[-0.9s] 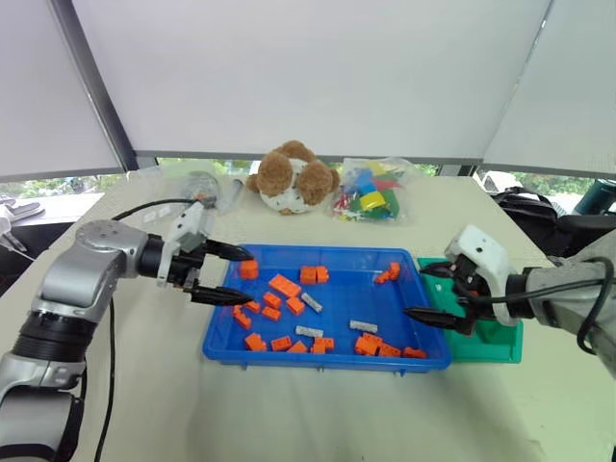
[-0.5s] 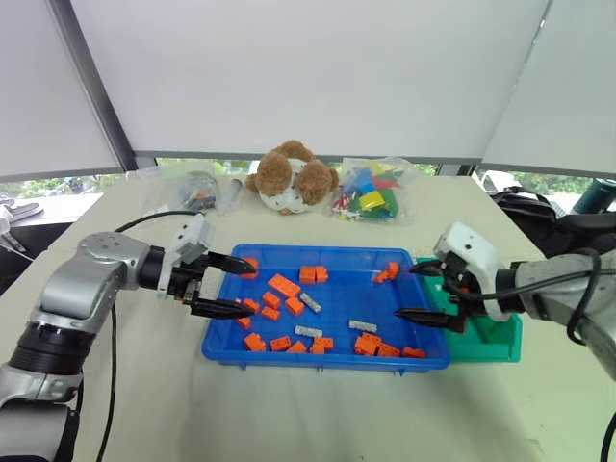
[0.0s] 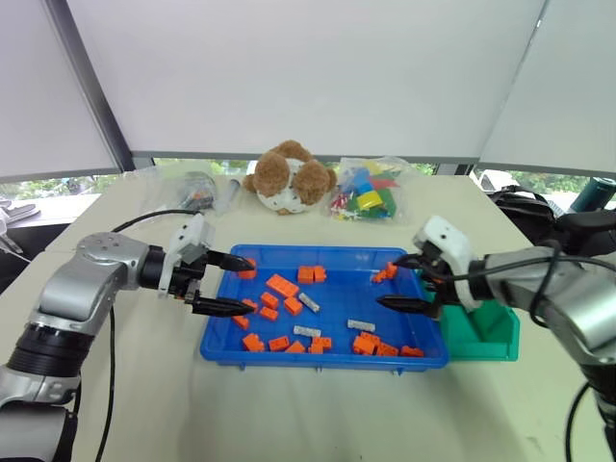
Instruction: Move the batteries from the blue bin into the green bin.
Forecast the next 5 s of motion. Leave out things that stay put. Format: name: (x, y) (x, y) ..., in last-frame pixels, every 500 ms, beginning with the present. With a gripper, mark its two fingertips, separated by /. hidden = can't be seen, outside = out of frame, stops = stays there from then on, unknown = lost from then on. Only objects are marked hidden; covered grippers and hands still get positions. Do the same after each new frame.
grey battery: (311, 302) (311, 302) (343, 276) (376, 250) (442, 263) hidden hidden hidden hidden hidden hidden
grey battery: (309, 332) (309, 332) (309, 332) (309, 332) (309, 332) (309, 332) (309, 332) (309, 332) (311, 319) (399, 260) (451, 304)
left gripper: (255, 268)/(255, 310) (252, 264)/(253, 305) (254, 264)/(255, 305) (256, 264)/(257, 305) (259, 263)/(260, 305) (261, 263)/(262, 305) (260, 260)/(261, 301) (258, 260)/(259, 302) (259, 258)/(260, 301) (262, 257)/(264, 299) (266, 258)/(267, 300)
right gripper: (392, 263)/(375, 300) (339, 272)/(319, 305) (362, 258)/(348, 280) (385, 244)/(377, 255) (445, 264)/(441, 269) (436, 261)/(414, 285) (352, 285)/(333, 320) (318, 301)/(306, 333) (311, 309)/(307, 322) (403, 258)/(400, 266) (451, 268)/(440, 292)

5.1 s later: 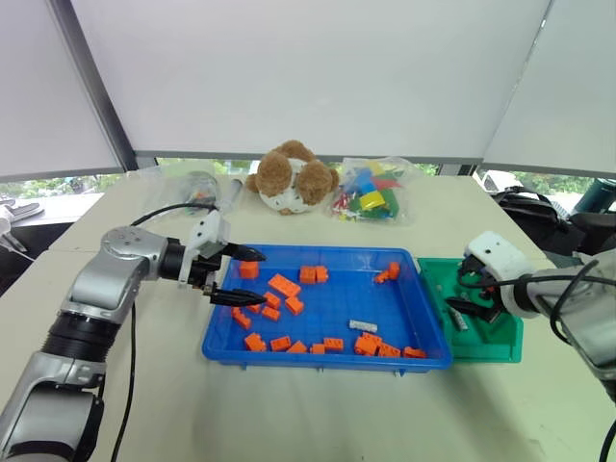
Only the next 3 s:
grey battery: (363, 326) (363, 326) (363, 326) (368, 312) (399, 244) (469, 303) (467, 316)
right gripper: (457, 273)/(445, 301) (383, 270)/(369, 307) (355, 297)/(344, 331) (366, 303)/(359, 317) (398, 242)/(395, 248) (474, 269)/(464, 291) (451, 241)/(430, 279)

